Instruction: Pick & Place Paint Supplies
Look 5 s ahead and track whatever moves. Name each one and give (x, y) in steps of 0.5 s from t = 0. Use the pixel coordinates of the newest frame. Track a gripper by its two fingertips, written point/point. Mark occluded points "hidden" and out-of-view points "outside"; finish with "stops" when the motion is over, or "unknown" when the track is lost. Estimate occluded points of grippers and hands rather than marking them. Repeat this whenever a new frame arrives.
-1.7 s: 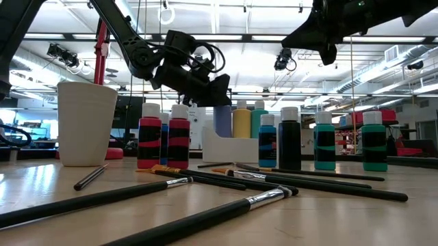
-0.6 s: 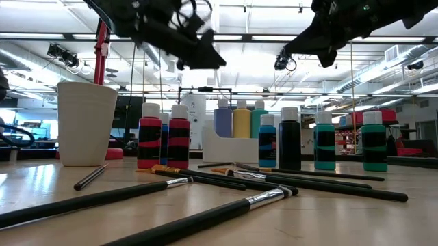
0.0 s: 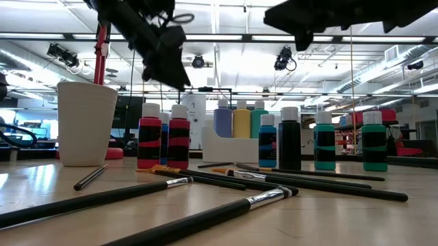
small green paint bottle: hidden hidden hidden hidden (201, 96) (206, 88) (208, 133) (207, 139) (209, 140) stops
robot's left gripper: (185, 92)/(190, 88) (176, 112)/(183, 111) (172, 116)/(182, 115) (172, 125)/(179, 125) (190, 104)/(195, 103) (206, 77)/(212, 75) (209, 119)/(214, 119) (209, 125)/(215, 125) (209, 130)/(216, 131) (204, 120)/(212, 121) (221, 91)/(224, 91)
robot's right gripper: (263, 15)/(262, 22) (261, 21)/(259, 31) (261, 20)/(259, 31) (261, 20)/(259, 31) (261, 20)/(259, 31) (261, 20)/(259, 31) (261, 21)/(259, 32) (261, 21)/(259, 32) (261, 21)/(259, 32) (261, 22)/(259, 33) (263, 44)/(263, 51)

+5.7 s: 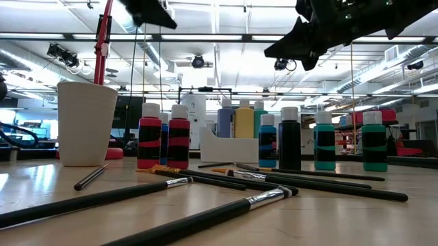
small light blue paint bottle: (268, 141) (268, 141) (268, 141) (268, 141) (268, 141) (268, 141) (268, 141) (266, 130) (263, 111) (263, 106) (265, 120)
robot's right gripper: (264, 55)/(264, 55) (245, 89)/(245, 89) (234, 122)/(234, 122) (236, 125)/(236, 125) (239, 103)/(239, 103) (247, 88)/(245, 92) (261, 114)/(260, 116) (266, 121)/(265, 122) (264, 108)/(265, 108) (268, 93)/(271, 93) (269, 125)/(272, 125)

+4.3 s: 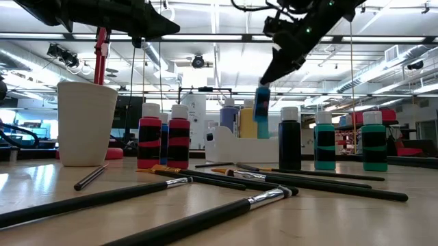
small light blue paint bottle: (261, 100) (264, 114) (267, 128) (270, 141) stops
small black paint bottle: (289, 139) (289, 139) (289, 139) (289, 139) (289, 139) (289, 139) (287, 136) (276, 121) (265, 107) (262, 102) (278, 132)
robot's right gripper: (263, 84)/(265, 84) (270, 117)/(273, 117) (267, 129)/(271, 129) (270, 119)/(275, 120) (272, 83)/(267, 92) (282, 93)/(275, 100) (287, 102)/(281, 108) (285, 114)/(281, 117) (279, 104)/(277, 107) (262, 87)/(264, 87) (277, 117)/(280, 117)

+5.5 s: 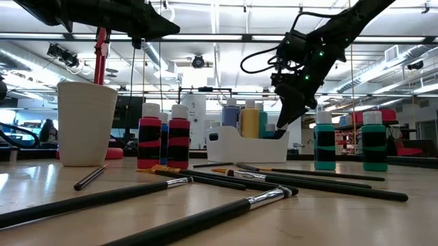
small turquoise paint bottle: (324, 141) (324, 141) (324, 141) (324, 141) (324, 141) (325, 141) (324, 140) (311, 135) (287, 122) (267, 117) (266, 138)
robot's right gripper: (280, 128)/(283, 128) (277, 126)/(281, 126) (272, 121)/(277, 121) (284, 100)/(284, 102) (314, 96)/(307, 101) (320, 109)/(316, 112) (323, 118)/(321, 118) (305, 107)/(304, 110) (267, 76)/(268, 78) (268, 102)/(271, 102) (268, 126)/(270, 126)

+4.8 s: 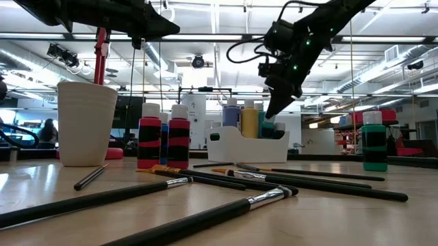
small emerald paint bottle: (374, 141) (374, 141) (374, 141) (374, 141) (374, 141) (374, 141) (374, 141) (357, 134) (288, 105) (272, 119) (269, 128)
robot's right gripper: (268, 118)/(271, 118) (261, 127)/(264, 126) (264, 118)/(268, 118) (303, 98)/(301, 102) (359, 99)/(352, 104) (364, 102)/(359, 105) (375, 122)/(369, 123) (371, 124)/(368, 125) (278, 72)/(278, 75) (271, 103)/(272, 103) (278, 122)/(280, 122)

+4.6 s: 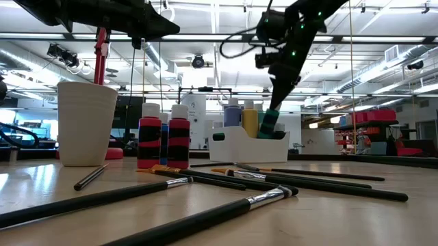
small emerald paint bottle: (269, 122) (268, 130) (268, 137) (268, 141) (268, 141) (269, 141) (271, 142) stops
robot's left gripper: (180, 29)/(181, 29) (180, 29)/(181, 29) (180, 29)/(181, 29) (180, 29)/(181, 29) (180, 29)/(181, 29) (180, 29)/(181, 29) (180, 29)/(181, 29) (180, 29)/(181, 29) (182, 25)/(182, 24) (187, 28)/(187, 25) (198, 36)/(197, 29)
robot's right gripper: (273, 110)/(274, 110) (278, 123)/(280, 122) (272, 121)/(274, 120) (270, 120)/(273, 120) (257, 120)/(258, 119) (265, 141)/(265, 140) (269, 141)/(269, 141) (268, 126)/(268, 126) (276, 77)/(277, 78) (294, 66)/(294, 70) (308, 79)/(304, 84)

